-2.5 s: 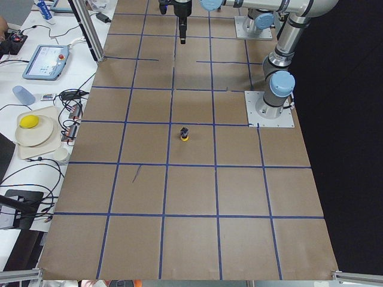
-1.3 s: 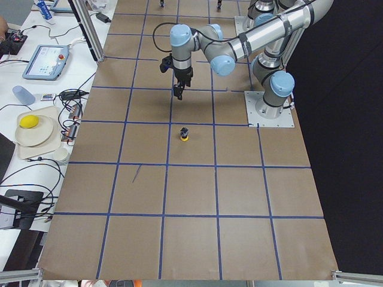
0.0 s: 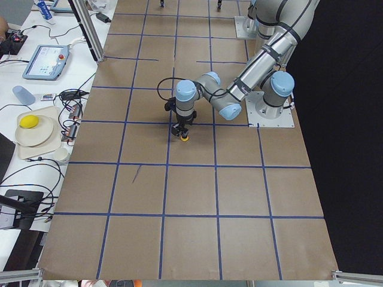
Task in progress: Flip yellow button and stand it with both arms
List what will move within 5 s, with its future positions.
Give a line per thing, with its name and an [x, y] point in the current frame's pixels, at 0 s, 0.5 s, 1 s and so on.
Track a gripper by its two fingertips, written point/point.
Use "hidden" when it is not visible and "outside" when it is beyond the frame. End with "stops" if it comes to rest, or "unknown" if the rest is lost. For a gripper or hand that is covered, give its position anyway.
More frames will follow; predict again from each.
yellow and black push button: [184, 134] [184, 134] [184, 134] [184, 134] [184, 131] [183, 118] [183, 111] hidden hidden hidden hidden
robot's left gripper: [179, 136]/[190, 125] [179, 136]/[190, 126] [180, 136]/[190, 127] [181, 137]/[191, 128] [182, 136]/[189, 130] [180, 127]/[186, 123] [182, 91]/[187, 86] [188, 57]/[192, 50] [188, 18]/[191, 10] [190, 3]/outside [187, 1]/outside

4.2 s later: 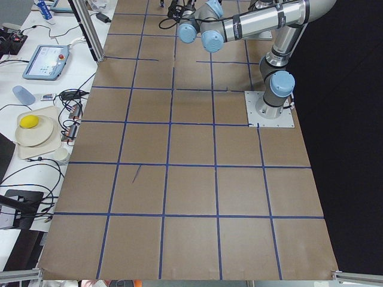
robot's left gripper: [188, 7]/[191, 0] [188, 1]/outside [187, 1]/outside outside outside outside stops

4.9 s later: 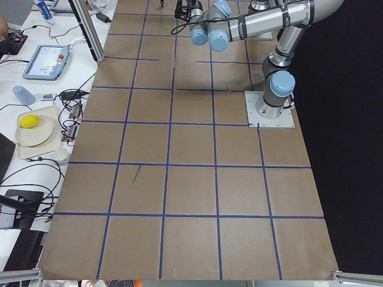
robot's left gripper: outside outside [188, 8]/outside [187, 25]/[190, 7] [185, 43]/[190, 26] [181, 56]/[185, 40] [175, 53]/[177, 39] [178, 48]/[178, 36] [179, 48]/[179, 36] [178, 48]/[178, 35] [178, 45]/[179, 33]
robot's right gripper: outside outside outside outside outside outside outside outside [187, 3]/[192, 2] [187, 1]/outside outside

